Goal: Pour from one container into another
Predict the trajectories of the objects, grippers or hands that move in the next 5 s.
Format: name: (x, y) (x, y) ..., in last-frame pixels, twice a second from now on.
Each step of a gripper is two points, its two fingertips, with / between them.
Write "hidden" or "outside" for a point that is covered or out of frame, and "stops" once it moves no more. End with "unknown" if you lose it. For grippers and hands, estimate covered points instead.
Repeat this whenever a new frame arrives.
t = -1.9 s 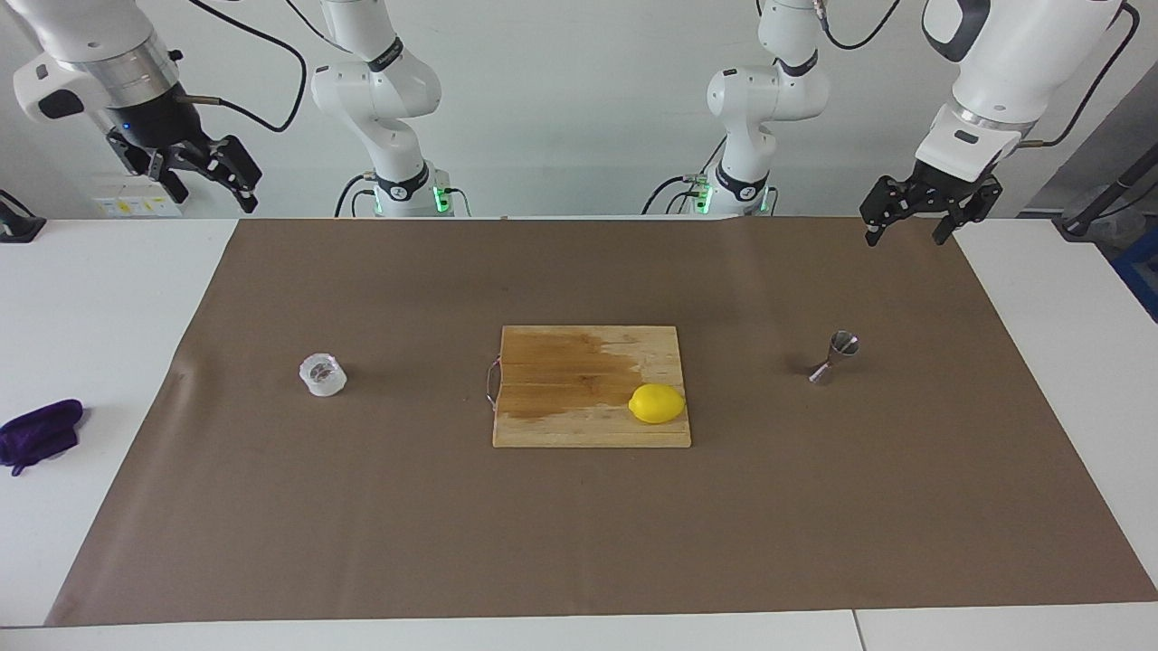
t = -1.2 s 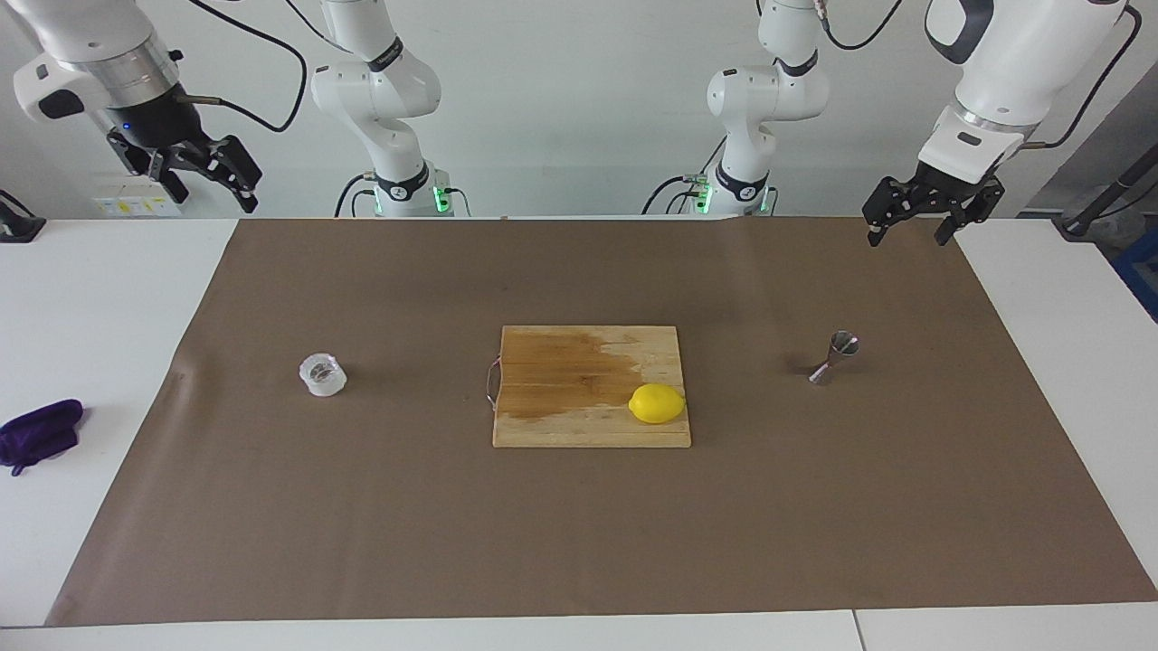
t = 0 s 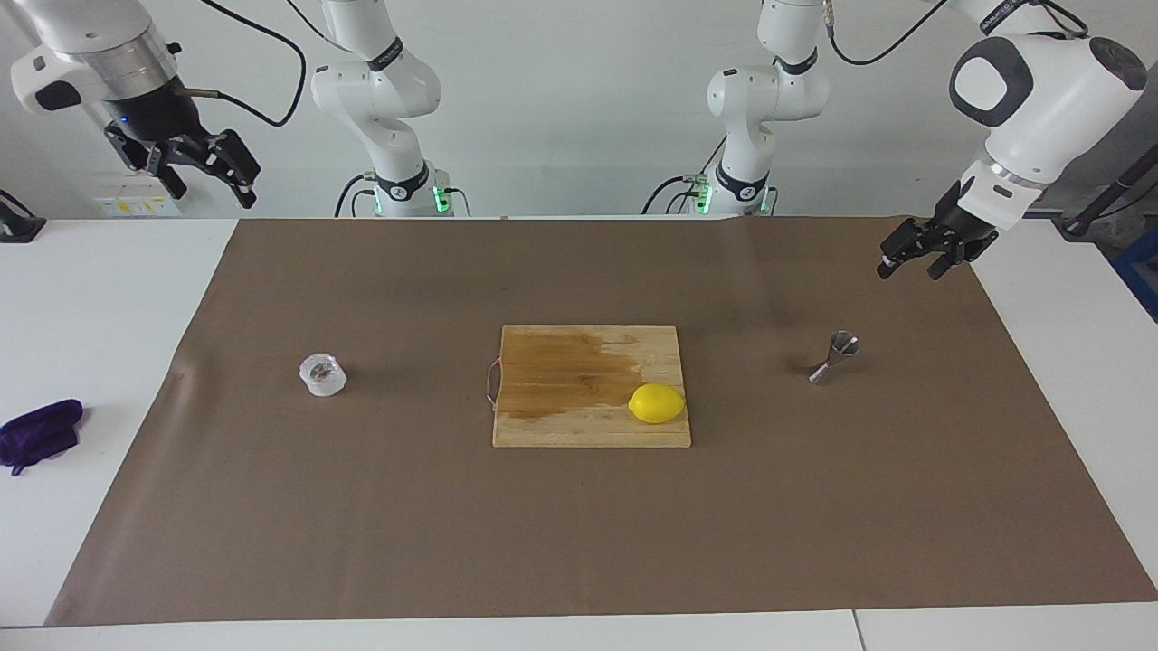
robot's left gripper: (886, 274)/(932, 274) (888, 298)/(915, 293) (892, 322)/(893, 304) (890, 337)/(873, 314) (899, 343)/(872, 315) (891, 342)/(859, 314) (882, 342)/(847, 310) (873, 352)/(836, 319) (856, 360)/(820, 326) (847, 364)/(810, 329) (846, 364)/(811, 331)

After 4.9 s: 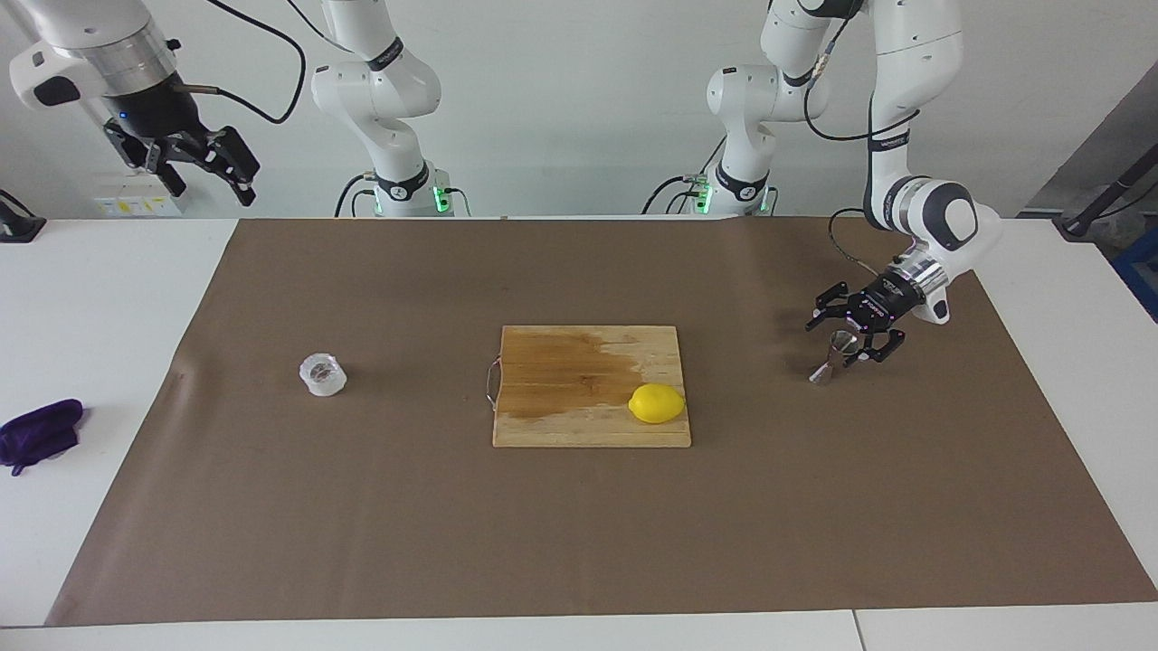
metal jigger: (834, 356) (832, 355) (831, 346) (831, 345) (818, 354) (792, 354) (754, 354) (707, 344) (670, 326) (642, 320) (615, 330)
robot's left gripper: (847, 364)/(811, 331) (838, 365)/(811, 339) (825, 358)/(818, 351) (821, 359)/(817, 355) (808, 372)/(804, 368) (776, 378)/(772, 374) (743, 379)/(739, 375) (701, 368)/(696, 364) (655, 348)/(650, 344) (632, 338)/(627, 335) (600, 353)/(597, 349)

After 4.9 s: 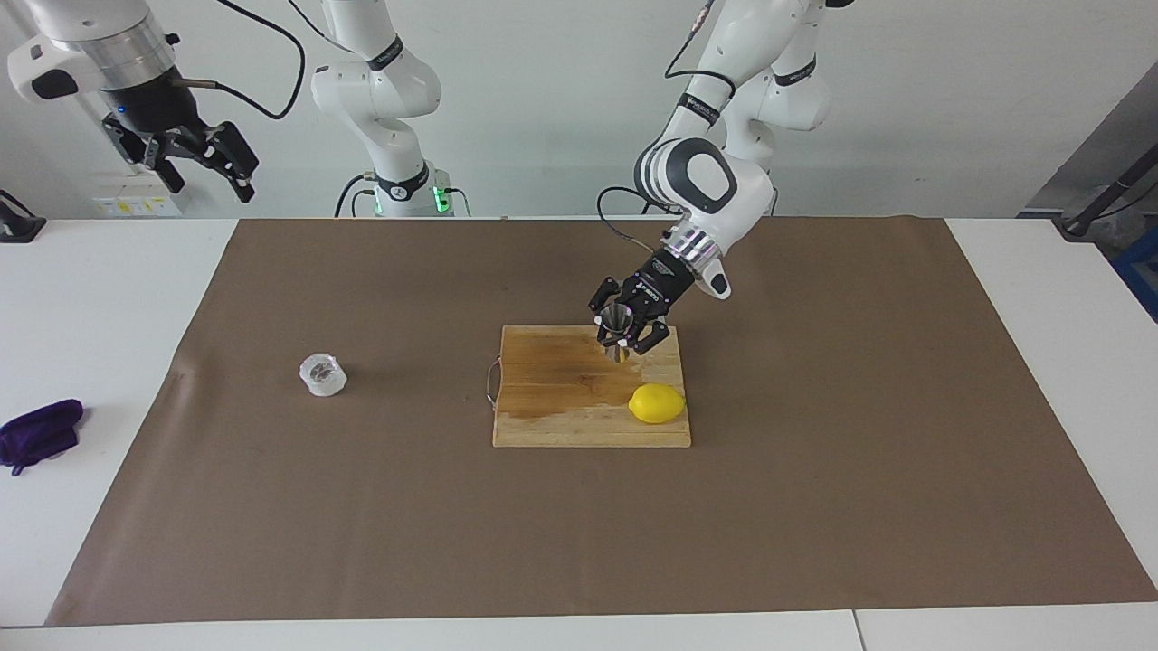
metal jigger: (617, 329) (597, 334) (585, 342) (581, 351) (583, 357) stops
robot's left gripper: (603, 350)/(599, 346) (588, 361)/(584, 357) (568, 360)/(565, 356) (565, 372)/(562, 368) (568, 379)/(564, 375) (570, 381)/(567, 377) (572, 381)/(569, 378) (575, 384)/(566, 375) (580, 387)/(563, 370) (585, 389)/(564, 369) (597, 388)/(567, 361)

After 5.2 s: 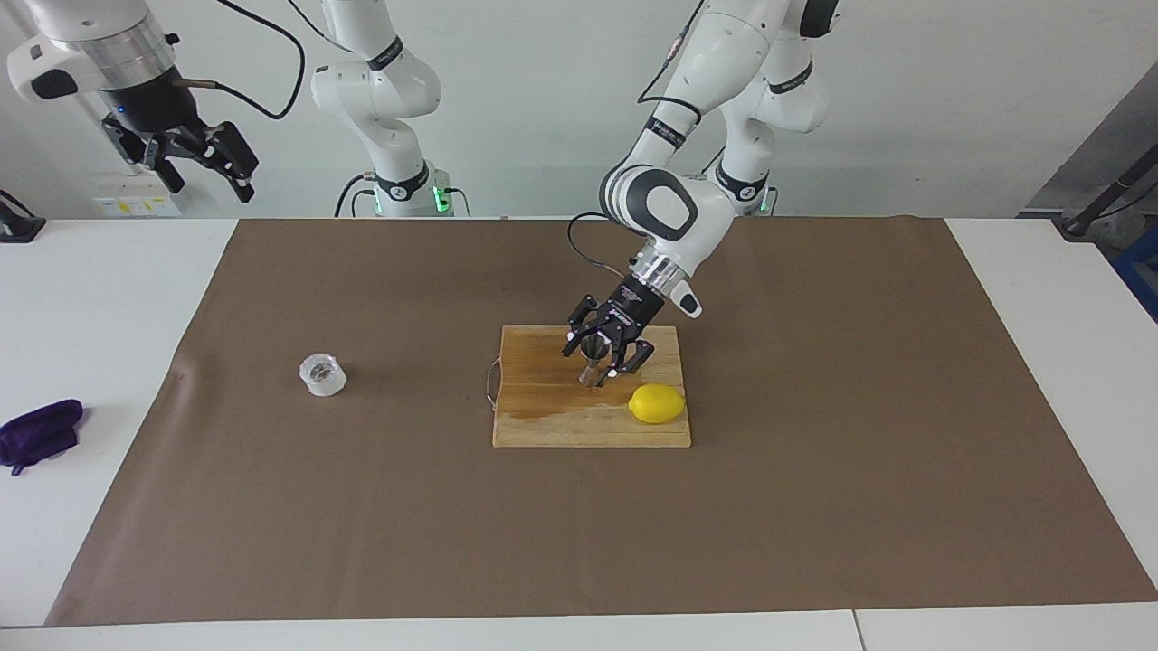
robot's left gripper: (599, 385)/(568, 357) (608, 371)/(574, 344) (628, 369)/(592, 344) (706, 397)/(668, 377) (788, 420)/(751, 405) (832, 425)/(818, 408) (856, 397)/(876, 379) (875, 360)/(913, 349) (892, 317)/(939, 311) (870, 262)/(923, 257) (872, 259)/(927, 255)
robot's right gripper: (179, 187)/(245, 196) (179, 187)/(245, 196) (179, 187)/(245, 196) (179, 187)/(245, 196) (174, 184)/(239, 193) (180, 238)/(245, 220) (221, 297)/(270, 255) (249, 359)/(284, 313) (284, 370)/(307, 324) (286, 379)/(306, 334) (280, 393)/(303, 349)

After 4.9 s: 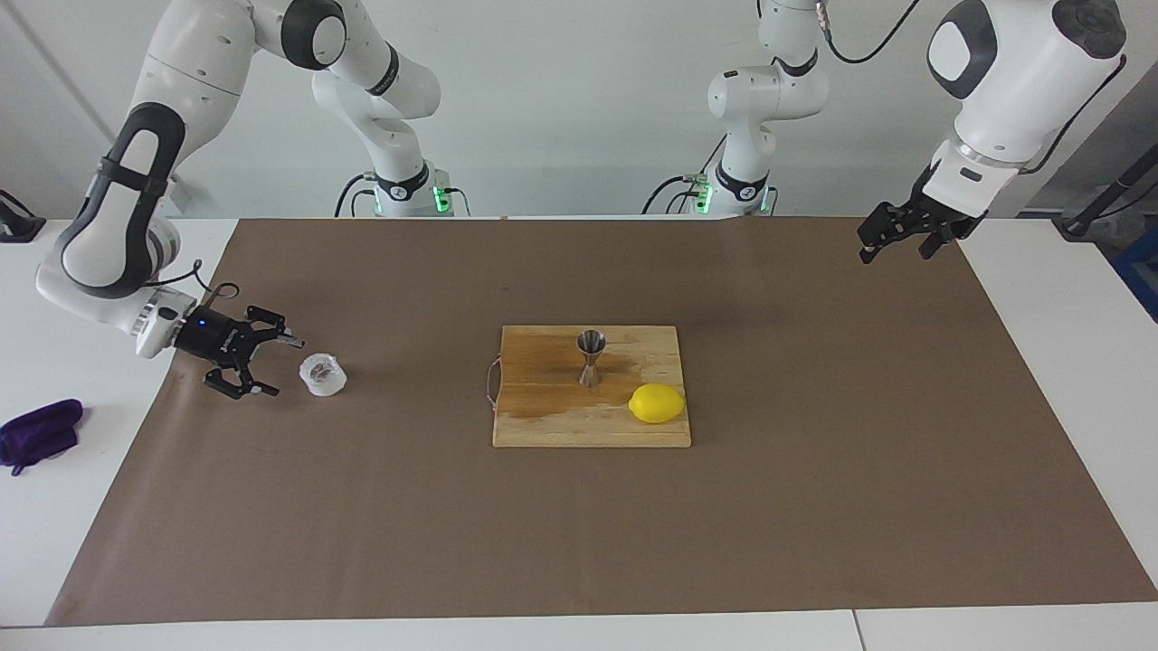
small clear glass cup: (322, 374) (322, 374) (322, 374) (322, 374) (322, 374) (322, 374) (322, 374) (322, 376) (319, 379) (314, 373) (346, 363)
robot's right gripper: (280, 392)/(303, 348) (286, 396)/(309, 352) (299, 400)/(319, 355) (310, 400)/(329, 355) (311, 399)/(329, 354) (312, 398)/(329, 354) (314, 397)/(329, 361) (322, 394)/(332, 366) (320, 396)/(330, 372) (308, 385)/(320, 360) (343, 374)/(356, 347)

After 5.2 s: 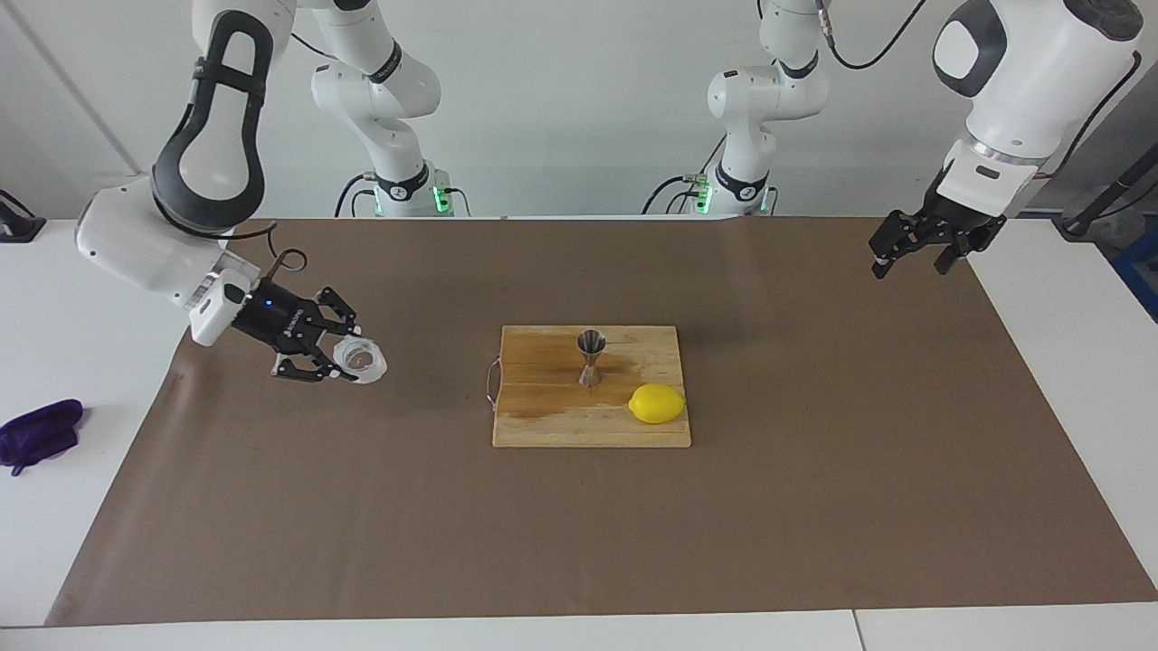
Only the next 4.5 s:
small clear glass cup: (358, 360) (404, 357) (443, 340) (497, 319) (527, 305) (550, 302) (552, 304) (560, 307) stops
robot's right gripper: (359, 376)/(372, 350) (404, 375)/(416, 348) (444, 357)/(450, 331) (498, 337)/(501, 310) (527, 323)/(529, 297) (550, 319)/(551, 294) (549, 323)/(551, 298) (556, 327)/(560, 303) stops

